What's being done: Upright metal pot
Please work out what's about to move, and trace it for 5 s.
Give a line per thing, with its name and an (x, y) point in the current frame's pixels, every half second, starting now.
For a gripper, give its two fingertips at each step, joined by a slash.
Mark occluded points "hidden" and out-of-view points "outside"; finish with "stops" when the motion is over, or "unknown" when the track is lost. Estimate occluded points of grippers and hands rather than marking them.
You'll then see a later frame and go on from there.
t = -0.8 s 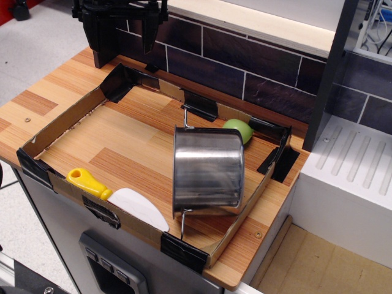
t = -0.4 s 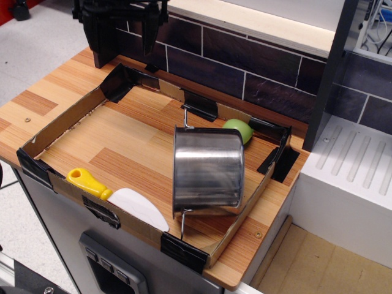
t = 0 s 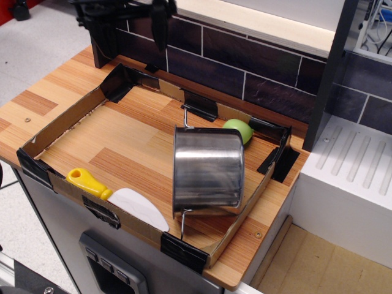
stainless steel pot: (208, 171) (208, 171) (208, 171) (208, 171) (208, 171) (208, 172) (201, 172) (203, 177) (180, 180) (164, 171) (169, 161)
yellow-handled toy knife: (120, 200) (120, 200) (120, 200) (120, 200) (120, 200) (120, 200) (120, 200) (120, 200) (118, 200) (112, 199) (108, 198)
black robot gripper: (110, 57)/(162, 50) (110, 89)/(161, 72) (123, 127)/(170, 105) (138, 141)/(180, 114) (161, 151)/(203, 123) (179, 151)/(220, 126) (186, 141)/(215, 128) (192, 144)/(227, 136) (188, 151)/(221, 150) (189, 155)/(216, 153) (201, 153)/(239, 145)

